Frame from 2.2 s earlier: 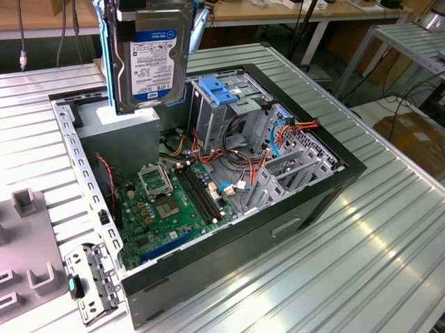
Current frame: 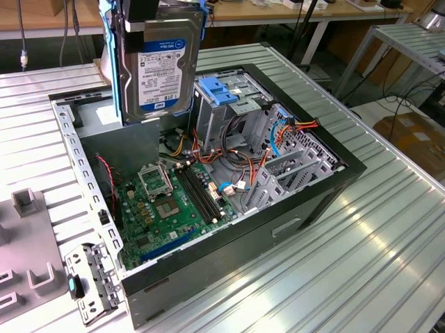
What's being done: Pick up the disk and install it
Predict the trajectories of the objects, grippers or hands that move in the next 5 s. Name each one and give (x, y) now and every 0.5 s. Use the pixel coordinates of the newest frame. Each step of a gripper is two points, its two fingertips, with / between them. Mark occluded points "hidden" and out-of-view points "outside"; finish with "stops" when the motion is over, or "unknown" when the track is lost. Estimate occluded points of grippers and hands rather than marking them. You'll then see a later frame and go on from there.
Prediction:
hard drive in blue caddy: (156, 67) (157, 69) (161, 72) (164, 75) (168, 78) (178, 78) (188, 79) (195, 83) (211, 84) (228, 85) (245, 85)
gripper: (125, 38)/(134, 51) (127, 41)/(136, 54) (129, 44)/(138, 57) (132, 48)/(141, 61) (134, 51)/(144, 64) (147, 51)/(157, 64) (159, 50)/(169, 63) (164, 54)/(175, 68) (177, 63)/(188, 77) (195, 63)/(207, 76) (223, 60)/(236, 73)

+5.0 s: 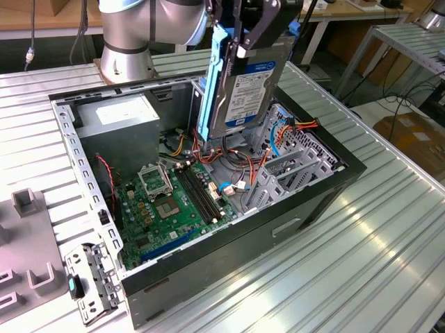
hard drive in blue caddy: (245, 85) (259, 93) (269, 97) (281, 101) (284, 101) (286, 103) (292, 106) (296, 106) (301, 106) (305, 107) (308, 109)
gripper: (223, 60)/(236, 73) (236, 67)/(249, 79) (247, 77)/(261, 90) (264, 77)/(278, 90) (267, 77)/(281, 90) (267, 77)/(281, 90) (274, 83)/(288, 96) (287, 80)/(301, 93) (292, 79)/(306, 92) (293, 79)/(307, 92) (298, 85)/(312, 97)

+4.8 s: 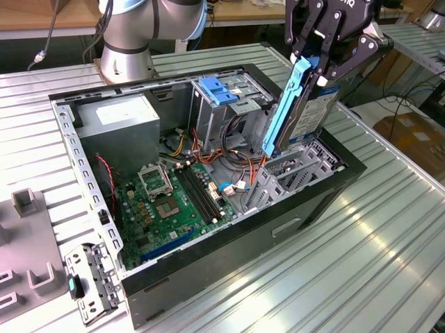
hard drive in blue caddy: (308, 107) (309, 111) (310, 115) (309, 120) (306, 126) (305, 128) (304, 130) (303, 133) (301, 138) (300, 140) (299, 143)
gripper: (296, 83)/(310, 95) (300, 88)/(314, 100) (300, 92)/(314, 104) (300, 97)/(314, 109) (299, 104)/(312, 116) (298, 106)/(311, 118) (297, 108)/(310, 120) (296, 111)/(309, 123) (293, 116)/(306, 128) (292, 119)/(304, 131) (292, 120)/(304, 131)

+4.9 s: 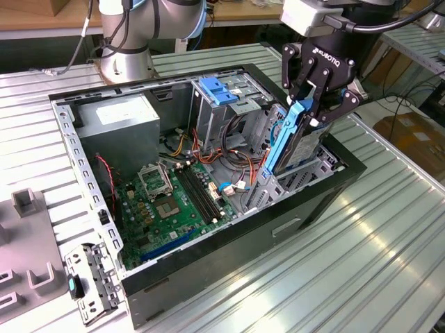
hard drive in blue caddy: (300, 141) (295, 150) (291, 160) (286, 170) (282, 179) stops
gripper: (292, 120)/(304, 131) (292, 120)/(304, 131) (292, 120)/(304, 131) (290, 118)/(305, 133) (290, 126)/(300, 136) (291, 139)/(291, 139) (290, 139)/(291, 140) (290, 140)/(290, 140) (290, 140)/(290, 140) (292, 139)/(293, 139) (301, 136)/(301, 136)

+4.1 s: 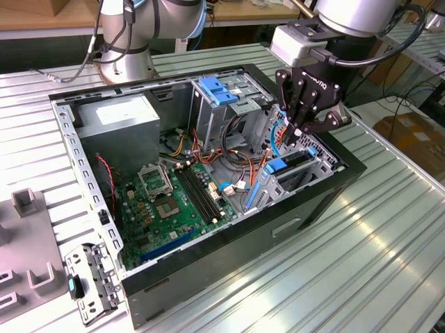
gripper: (290, 140)/(290, 140) (295, 138)/(295, 138) (301, 135)/(301, 136) (303, 135)/(303, 135) (311, 131)/(311, 132) (322, 126)/(322, 127) (325, 124)/(326, 125) (325, 124)/(326, 124) (325, 124)/(326, 124) stops

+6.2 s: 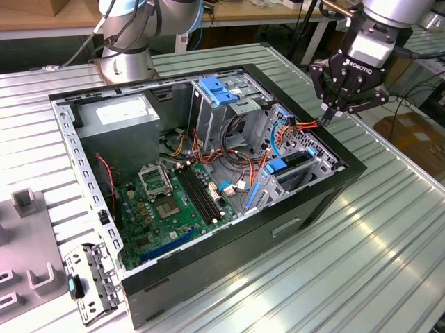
gripper: (326, 120)/(326, 121) (325, 119)/(325, 119) (324, 118)/(325, 118) (324, 117)/(325, 118) (324, 117)/(325, 118) (322, 117)/(327, 118) (320, 115)/(331, 119) (319, 114)/(330, 117) (316, 110)/(327, 114) stops

